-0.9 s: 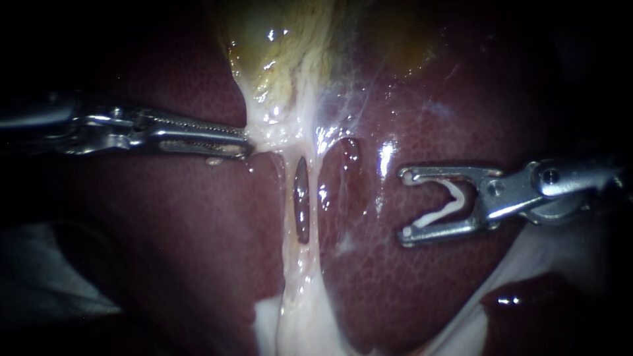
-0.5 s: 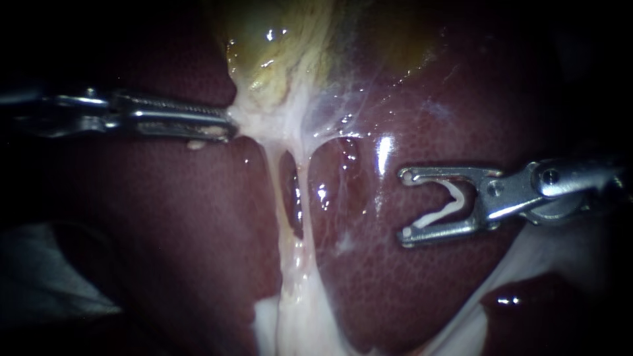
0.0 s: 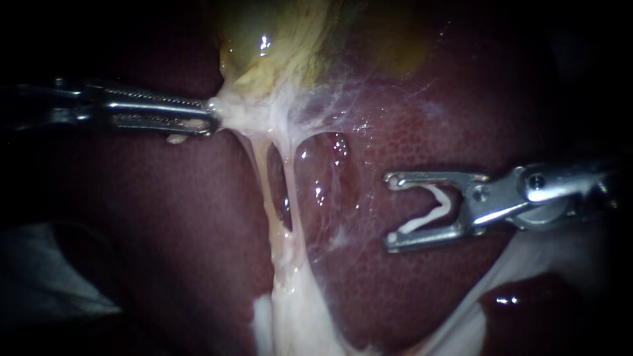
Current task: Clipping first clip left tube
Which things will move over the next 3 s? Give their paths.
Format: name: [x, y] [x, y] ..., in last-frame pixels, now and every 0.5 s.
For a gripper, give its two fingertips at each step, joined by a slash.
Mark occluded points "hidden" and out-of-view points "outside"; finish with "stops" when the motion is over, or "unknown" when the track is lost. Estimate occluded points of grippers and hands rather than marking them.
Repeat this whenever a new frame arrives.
white surgical clip: [425, 208] [348, 227] [309, 239] [295, 243] [278, 264] [269, 276] [266, 269]
yellowish tissue tube: [270, 200] [270, 200] [270, 200] [269, 200] [265, 209] stops
right gripper: [387, 180]/[387, 244] [314, 201]/[308, 260] [280, 214]/[272, 269] [264, 218]/[262, 271] [237, 245]/[245, 299] [231, 270]/[236, 298] [229, 268]/[233, 284]

